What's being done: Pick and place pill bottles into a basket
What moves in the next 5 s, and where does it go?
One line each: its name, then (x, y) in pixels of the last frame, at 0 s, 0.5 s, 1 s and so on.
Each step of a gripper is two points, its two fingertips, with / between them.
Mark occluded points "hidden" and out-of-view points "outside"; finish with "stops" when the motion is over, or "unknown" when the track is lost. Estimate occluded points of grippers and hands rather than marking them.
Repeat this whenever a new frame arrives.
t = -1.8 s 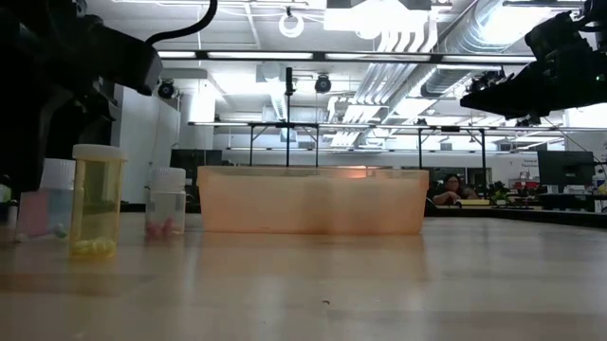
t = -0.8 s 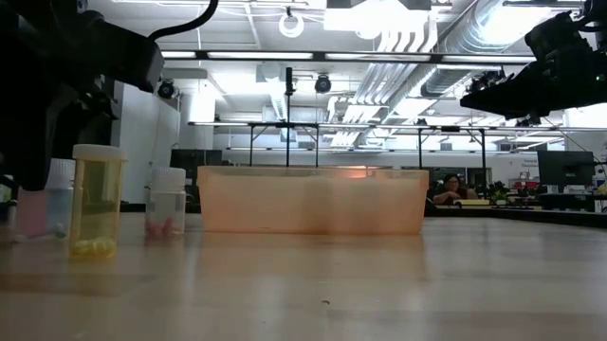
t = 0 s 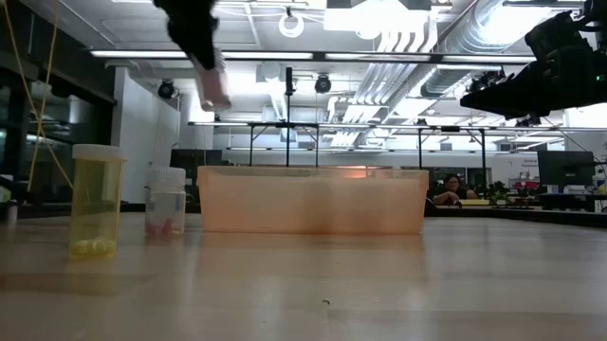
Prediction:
clear pill bottle with pink label: (211, 81) (251, 148) hidden hidden hidden hidden hidden hidden hidden hidden hidden
small clear bottle with red pills: (165, 203) (165, 203) (165, 203) (165, 203) (165, 203) (165, 203) (165, 203) (165, 203) (164, 203) (181, 187) (224, 146)
robot's left gripper: (213, 81)/(213, 70) (254, 143)/(257, 140) (255, 188)/(256, 187) (254, 191)/(254, 190) (232, 157)/(232, 150) (184, 136)/(201, 130) (151, 158)/(171, 158) (148, 184)/(167, 191) (162, 198)/(181, 203) (156, 199)/(166, 201) (173, 134)/(179, 130)

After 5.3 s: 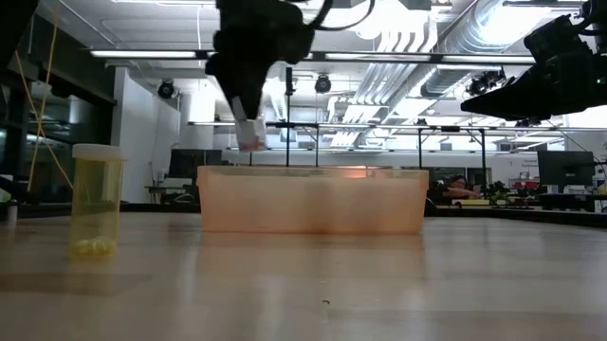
small clear bottle with red pills: (249, 122) (264, 179) hidden hidden hidden hidden hidden hidden hidden hidden hidden
robot's left gripper: (242, 124)/(252, 120) (255, 177)/(265, 176) (255, 192)/(264, 192) (240, 169)/(250, 168) (225, 119)/(225, 115) (171, 81)/(124, 59) (159, 66)/(113, 40) (154, 84)/(127, 82) (153, 56)/(127, 29) (163, 53)/(134, 11) (145, 108)/(105, 81)

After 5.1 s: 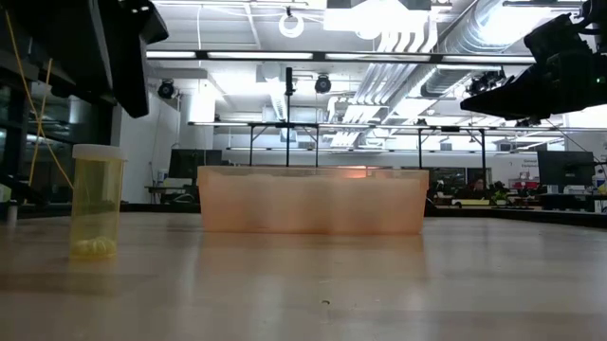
yellow pill bottle with white cap: (97, 202) (97, 202) (97, 202) (97, 202) (98, 202) (123, 175) (199, 122) (281, 113) (302, 157) hidden hidden
robot's left gripper: (143, 113)/(103, 89) (126, 147)/(87, 139) (117, 171)/(64, 171) (129, 170)/(82, 171) (130, 170)/(90, 171) (131, 169)/(101, 171) (225, 79)/(209, 71) (290, 102)/(283, 100) (302, 147)/(300, 145) (298, 178)/(296, 179) (291, 182)/(288, 183)

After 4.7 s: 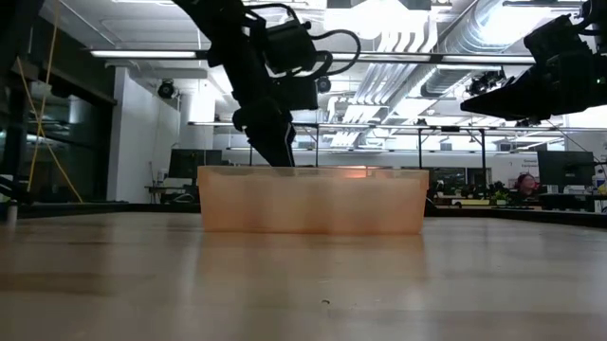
robot's left gripper: (296, 180)/(293, 181) (287, 184)/(285, 184) (287, 184)/(285, 184) (300, 153)/(297, 148) (274, 154)/(272, 146) (194, 159)/(191, 142) (194, 108)/(184, 97) (162, 80)/(161, 78) (150, 90)/(148, 89) (149, 80)/(147, 79) (149, 81)/(146, 79)
robot's right gripper: (464, 105)/(460, 107) (464, 106)/(460, 107) (464, 106)/(460, 107) (464, 106)/(460, 107) (464, 109)/(460, 110) (463, 107)/(460, 109) (463, 107)/(460, 109) (461, 93)/(458, 96) (462, 88)/(459, 93) (457, 70)/(456, 71) (454, 98)/(454, 98)

